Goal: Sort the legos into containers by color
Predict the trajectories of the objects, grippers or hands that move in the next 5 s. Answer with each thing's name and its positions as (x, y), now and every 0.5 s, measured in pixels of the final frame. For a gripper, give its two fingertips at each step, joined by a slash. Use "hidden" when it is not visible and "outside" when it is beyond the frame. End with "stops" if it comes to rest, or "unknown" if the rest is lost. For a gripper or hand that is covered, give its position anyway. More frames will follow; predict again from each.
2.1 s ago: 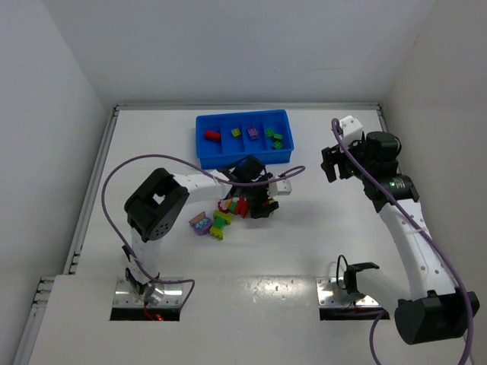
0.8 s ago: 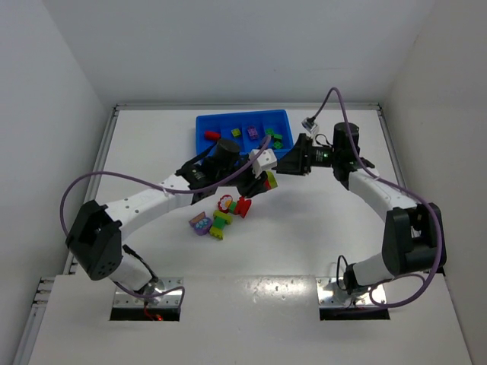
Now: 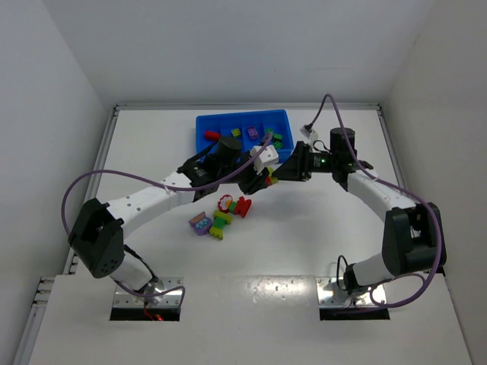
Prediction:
lime green lego brick: (272, 176) (270, 161) (263, 120) (234, 120) (231, 139) (232, 151) stops
small red lego brick: (268, 179) (258, 179) (229, 176) (200, 152) (210, 157) (224, 162) (233, 164) (234, 165) (234, 164) (234, 163) (237, 154)
robot's left gripper: (264, 176)/(268, 185) (262, 174)/(266, 183) (224, 172)/(229, 180) (191, 146)/(198, 152) (201, 153)/(207, 158) (224, 164)/(226, 168) (233, 165)/(234, 169) (234, 165)/(234, 169) (235, 166)/(236, 170) (233, 168)/(235, 175) (234, 171)/(236, 175)
robot's right gripper: (272, 174)/(276, 177) (273, 174)/(274, 176) (265, 124)/(267, 125) (231, 120)/(236, 119) (230, 141)/(241, 136) (246, 158)/(244, 146) (245, 175)/(245, 162) (239, 173)/(238, 163) stops

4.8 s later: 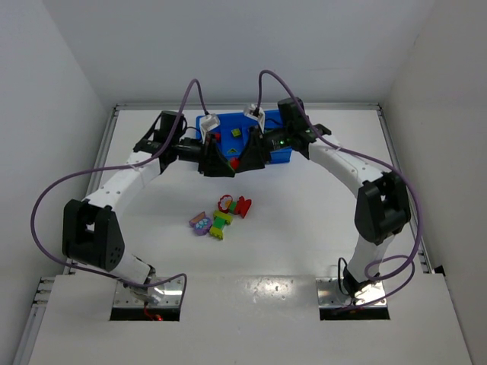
small red lego brick: (234, 163) (244, 135) (228, 131) hidden hidden hidden hidden hidden hidden hidden hidden
green lego brick: (230, 167) (209, 174) hidden hidden hidden hidden (271, 143) stops
robot's left gripper: (234, 169)/(235, 174) (218, 182)/(221, 187) (176, 164)/(183, 169) (169, 161)/(176, 164) (229, 133)/(235, 135) (274, 128)/(279, 127) (278, 128)/(288, 127) (264, 105)/(282, 109) (150, 94)/(177, 97) (120, 124)/(152, 126) (121, 130)/(152, 132)
robot's right gripper: (236, 169)/(235, 165) (256, 141)/(257, 138) (212, 141)/(215, 138) (208, 144)/(220, 136) (270, 101)/(291, 87) (328, 148)/(353, 140) (334, 153)/(361, 147) (310, 177)/(329, 163) (251, 207)/(258, 187) (229, 203)/(235, 187) (234, 213)/(240, 198)

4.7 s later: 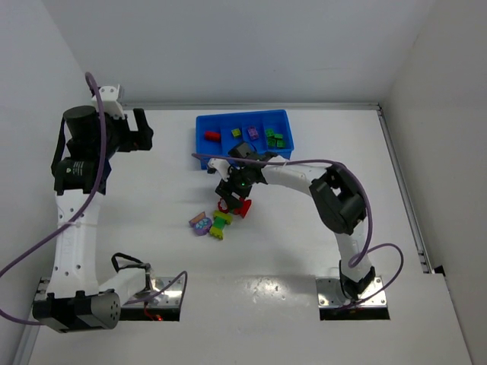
round red flower-print lego: (225, 203) (222, 203) (233, 208) (231, 189) (225, 189) (219, 185) (211, 168) (210, 156) (213, 165) (212, 174) (213, 176)
green lego brick: (233, 207) hidden hidden hidden hidden hidden (218, 165) (221, 158) (224, 167) (223, 176) (223, 179)
red rectangular lego brick: (240, 205) (237, 206) (248, 210) hidden hidden hidden hidden hidden (269, 193) (263, 198) (264, 197)
red curved lego brick: (245, 208) (243, 208) (254, 211) hidden hidden hidden hidden hidden (273, 193) (267, 200) (268, 199)
robot's left gripper: (120, 129)/(151, 131) (124, 132)/(154, 133) (151, 152)/(176, 158) (195, 179)/(205, 180) (213, 173)/(221, 175) (220, 175)/(221, 175) (207, 164)/(209, 165) (211, 147)/(214, 148) (213, 156)/(216, 158) (211, 166)/(214, 168) (210, 167)/(213, 169)
robot's right gripper: (230, 207)/(236, 192) (231, 212)/(236, 198) (241, 214)/(245, 200) (242, 196)/(247, 178) (233, 194)/(236, 176) (228, 191)/(232, 172) (253, 200)/(257, 182) (259, 196)/(267, 180) (259, 190)/(269, 181) (252, 198)/(260, 190) (254, 197)/(266, 181)

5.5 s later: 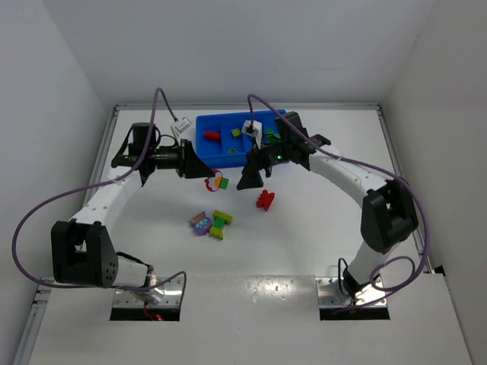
round red flower-print lego: (214, 180) (214, 180) (214, 181) (213, 179) (209, 140) (213, 133) (211, 147) (212, 144) hidden hidden (212, 144)
green lego brick: (224, 183) (224, 184) (224, 184) (227, 185) (259, 187) (277, 175) (284, 150) (273, 133) (269, 137) stops
robot's left gripper: (212, 171)/(215, 173) (213, 172)/(215, 174) (213, 172)/(215, 174) (212, 171)/(214, 172) (204, 130)/(209, 131) (208, 125)/(214, 126) (201, 113)/(220, 115) (173, 121)/(194, 129) (230, 168)/(237, 190) (263, 181)/(256, 204) (276, 190)/(265, 211)
robot's right gripper: (237, 187)/(241, 173) (232, 187)/(233, 180) (224, 188)/(224, 183) (226, 186)/(226, 183) (260, 190)/(261, 186) (276, 176)/(280, 172) (281, 149)/(287, 145) (271, 132)/(283, 126) (279, 129)/(296, 122) (319, 138)/(341, 129) (331, 149)/(355, 140)

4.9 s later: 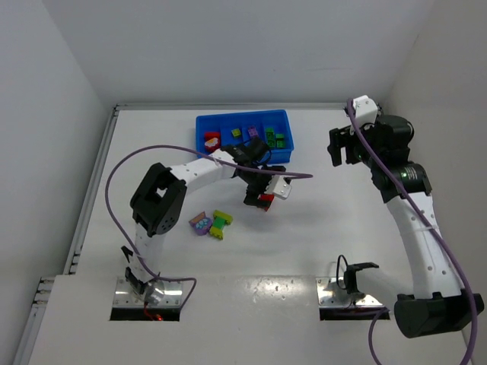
red rectangular lego brick: (263, 198) (264, 199) hidden (271, 198) (259, 135) (245, 120) (241, 120) (239, 118) (238, 117) (238, 118) (240, 120)
red curved lego brick: (268, 202) (268, 201) hidden (274, 196) (259, 129) (242, 116) (237, 116) stops
robot's left gripper: (275, 186)/(264, 208) (276, 191)/(265, 212) (276, 191)/(266, 210) (277, 190)/(273, 205) (254, 119)/(265, 122) (235, 116)/(246, 106) (231, 119)/(240, 105) (231, 120)/(238, 106) (230, 120)/(237, 106) (232, 121)/(239, 107) (234, 124)/(242, 110)
robot's right gripper: (330, 147)/(354, 138) (331, 151)/(355, 142) (333, 152)/(357, 144) (328, 159)/(351, 151) (311, 153)/(331, 150) (283, 145)/(301, 142) (245, 132)/(262, 130) (230, 125)/(245, 123) (231, 124)/(248, 121) (231, 125)/(247, 122) (235, 126)/(241, 124)

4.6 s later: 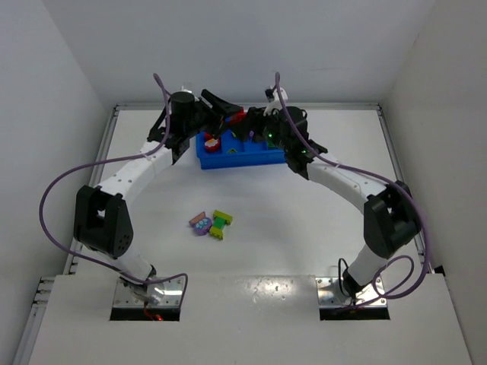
red rectangular lego brick: (238, 119) (242, 121) (255, 127) (274, 121) (275, 120) (249, 118) (215, 128) (212, 149) (211, 151) stops
red curved lego brick: (234, 116) (233, 114) (220, 99) (214, 114) (212, 130) (210, 134) stops
robot's left gripper: (233, 122)/(241, 108) (233, 123)/(241, 109) (218, 103)/(226, 90) (205, 119)/(217, 108) (200, 130)/(217, 117) (171, 98)/(185, 82) (147, 110)/(167, 102) (151, 125)/(172, 122) (201, 171)/(209, 190) (232, 209)/(236, 216) (217, 221)/(226, 226)
robot's right gripper: (231, 126)/(245, 123) (235, 126)/(242, 124) (248, 134)/(256, 130) (266, 128)/(274, 125) (268, 127)/(276, 124) (241, 118)/(249, 115) (209, 132)/(215, 130) (202, 138)/(217, 132) (256, 122)/(275, 110) (298, 156)/(320, 142) (307, 158)/(331, 145)

